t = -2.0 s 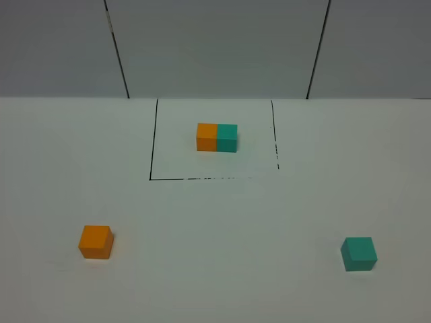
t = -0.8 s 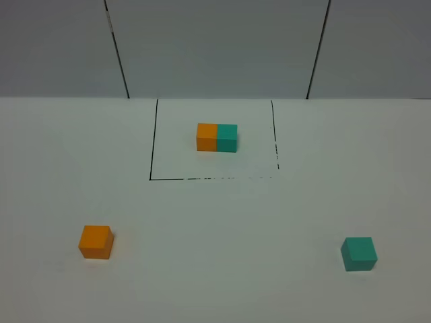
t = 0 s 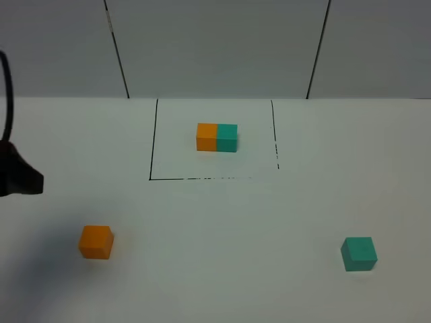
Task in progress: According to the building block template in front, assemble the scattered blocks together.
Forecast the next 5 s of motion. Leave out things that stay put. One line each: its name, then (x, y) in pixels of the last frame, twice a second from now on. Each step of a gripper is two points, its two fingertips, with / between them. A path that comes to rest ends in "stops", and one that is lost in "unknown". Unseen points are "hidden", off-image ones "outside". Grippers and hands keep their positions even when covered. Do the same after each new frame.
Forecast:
orange cube: (96, 242) (96, 242) (96, 242) (96, 242) (96, 242) (97, 242) (96, 245) (99, 244) (133, 218) (197, 210) (217, 211)
left gripper: outside (48, 212)/(108, 215) (57, 225)/(115, 233) (62, 246)/(118, 254) (71, 252)/(123, 258) (78, 254)/(121, 257) (82, 254)/(111, 258) (86, 247)/(110, 258) (130, 216)/(137, 237) (197, 208)/(195, 233) (217, 209)/(214, 236)

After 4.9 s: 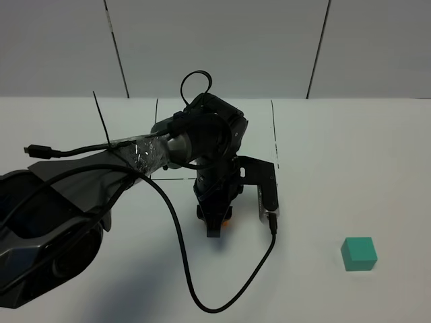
left gripper: (216, 209)/(213, 236) (218, 210)/(215, 238) (218, 209)/(214, 239) (221, 198)/(215, 238) (218, 173)/(216, 205) (129, 125)/(159, 150) (15, 110)/(76, 129) outside outside outside outside

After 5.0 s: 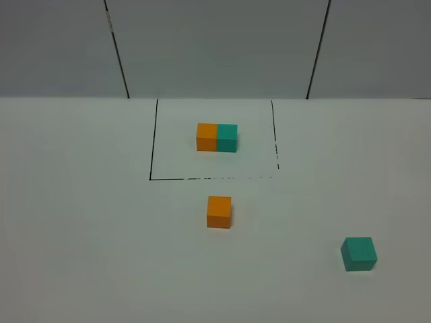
right gripper: outside outside outside outside outside (320, 255)/(389, 256) (321, 261)/(388, 256) (326, 267)/(388, 258) (328, 269)/(387, 262) (338, 266)/(379, 261) (338, 259)/(368, 250)

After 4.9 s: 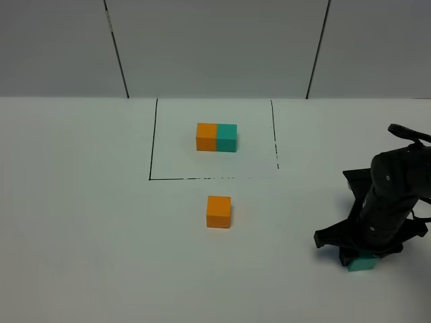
teal cube: (361, 254) (320, 215) (293, 216) (265, 217) (250, 215) (247, 214) (245, 213) stops
right gripper: (345, 265)/(376, 257) (304, 230)/(328, 213) (282, 234)/(298, 213) (261, 238)/(267, 213) (249, 240)/(251, 212) (247, 241)/(248, 212) (245, 241)/(246, 212) (244, 241)/(244, 211) (243, 241)/(244, 211) (242, 243)/(243, 208) (232, 237)/(239, 194)

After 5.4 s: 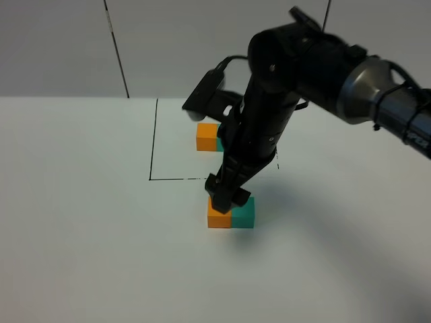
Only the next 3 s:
right gripper: (222, 211)/(233, 176) (336, 138)/(401, 132) outside outside outside outside outside

